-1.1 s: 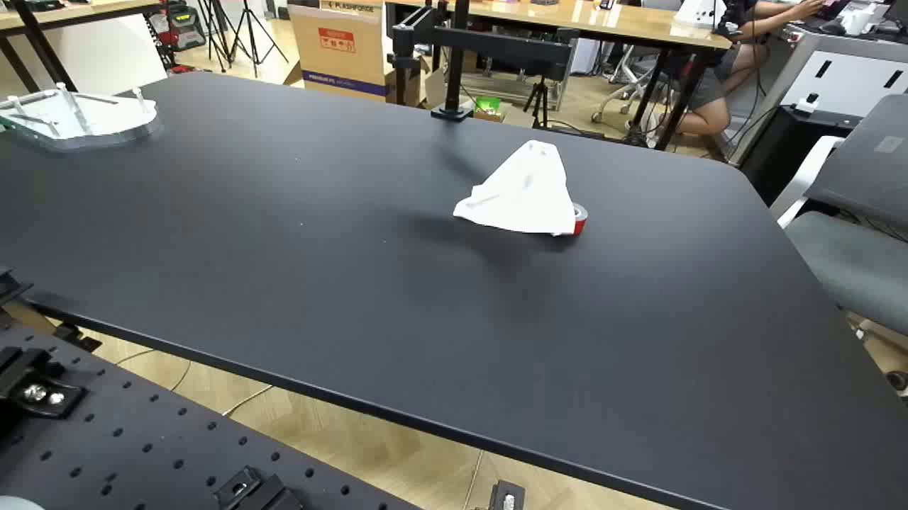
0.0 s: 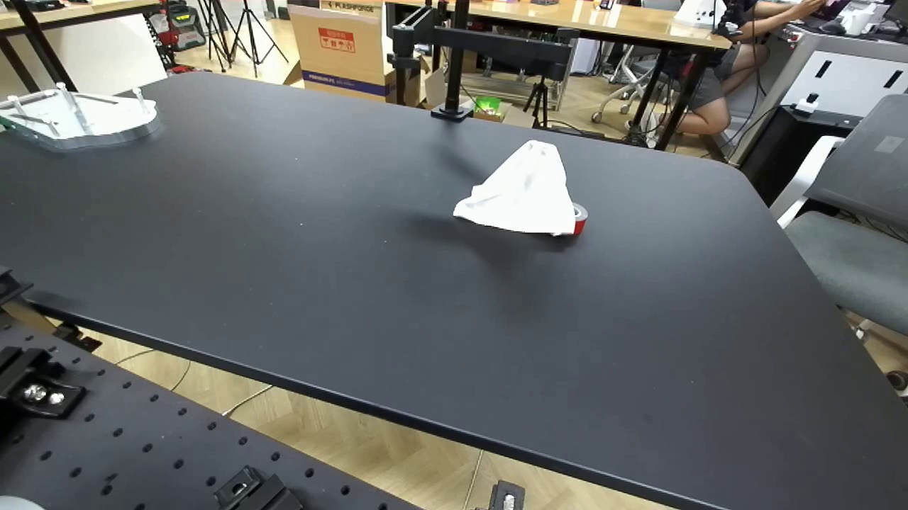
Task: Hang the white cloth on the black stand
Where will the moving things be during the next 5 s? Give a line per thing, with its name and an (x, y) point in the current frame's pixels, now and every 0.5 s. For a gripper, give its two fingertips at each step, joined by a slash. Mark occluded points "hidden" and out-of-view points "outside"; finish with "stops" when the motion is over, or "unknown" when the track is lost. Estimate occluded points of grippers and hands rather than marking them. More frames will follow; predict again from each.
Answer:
white cloth: (522, 194) (522, 194) (522, 194) (522, 194) (522, 194) (522, 194) (522, 195) (522, 195) (517, 149) (493, 70) (444, 17)
black two-finger gripper: outside outside (504, 49)/(610, 50) (513, 82)/(611, 85) (513, 127)/(597, 126) (507, 144)/(575, 141) (516, 150)/(559, 149) (525, 156)/(542, 157) (521, 108)/(527, 109) (511, 45)/(516, 45) outside

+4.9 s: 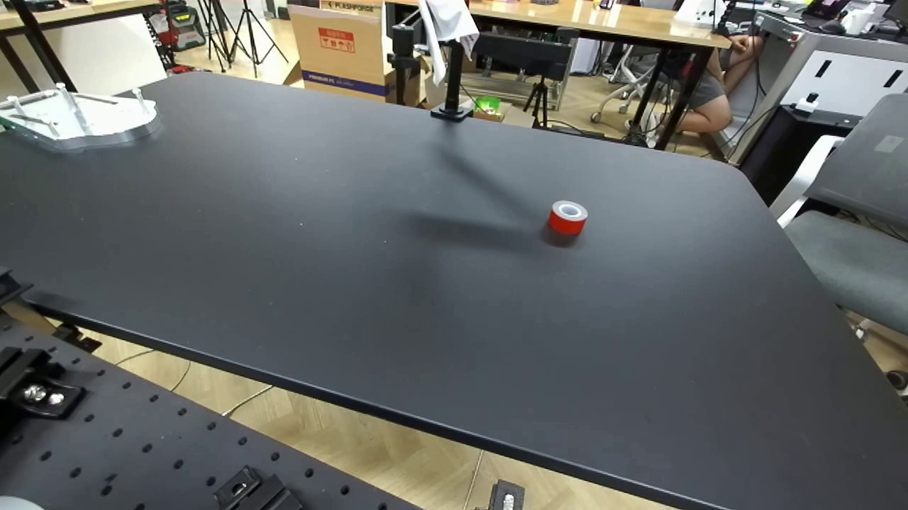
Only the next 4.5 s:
white cloth: (445, 17) (433, 19) (434, 41) (434, 48) (430, 41) (426, 35) stops
black two-finger gripper: outside outside (404, 8)/(409, 9) (409, 23)/(415, 24) (394, 23)/(399, 24) (378, 23)/(384, 24) (362, 23)/(379, 25) (347, 16)/(397, 23) outside outside

